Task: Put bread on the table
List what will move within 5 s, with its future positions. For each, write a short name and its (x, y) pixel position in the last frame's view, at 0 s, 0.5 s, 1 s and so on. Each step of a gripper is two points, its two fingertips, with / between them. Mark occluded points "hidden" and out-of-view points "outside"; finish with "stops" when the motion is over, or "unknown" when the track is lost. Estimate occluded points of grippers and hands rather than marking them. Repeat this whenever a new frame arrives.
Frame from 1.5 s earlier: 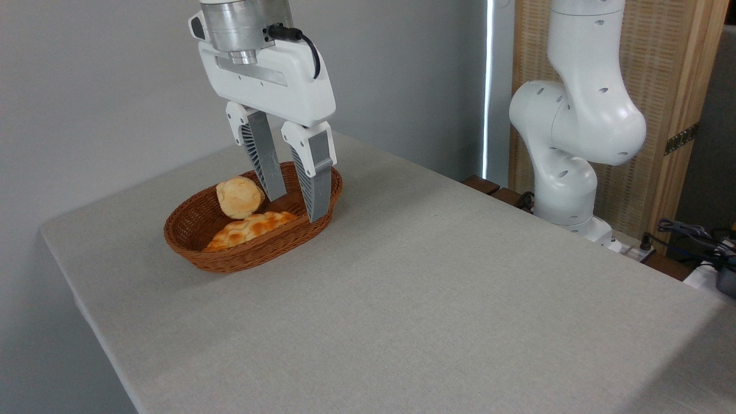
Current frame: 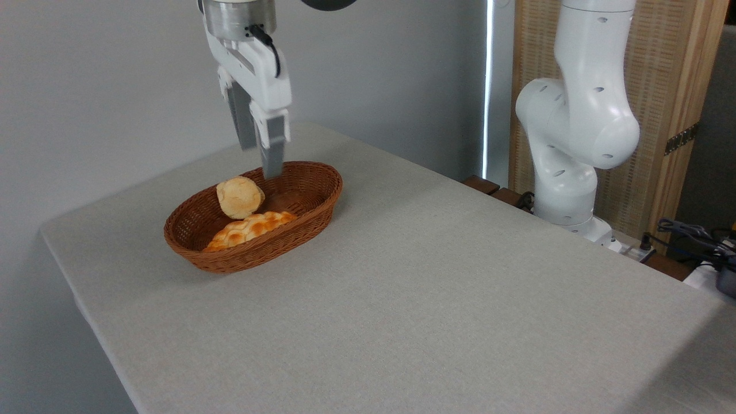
round bread roll: (239, 198) (239, 198) (239, 198) (239, 198) (240, 198) (241, 199) (240, 197) (237, 191) (231, 209) (241, 236) (276, 260)
white robot gripper with gray fingers: (247, 149)/(273, 178) (247, 159)/(261, 183) (247, 168)/(251, 189) (245, 179)/(248, 199) (245, 189)/(247, 208) (244, 192)/(245, 205) (239, 189)/(239, 197) (234, 180)/(236, 187) (224, 194)/(231, 203) (231, 219)/(242, 231) (252, 237)/(267, 255)

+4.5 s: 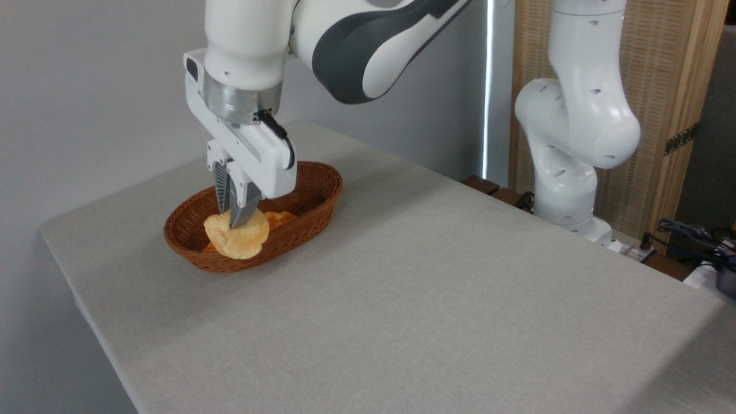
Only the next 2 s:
round bread roll: (237, 233) (273, 259) (294, 269) stops
white robot gripper with gray fingers: (228, 216)/(238, 228) (252, 237)/(266, 253) (253, 233)/(278, 257) (262, 216)/(292, 240) (269, 201)/(305, 225)

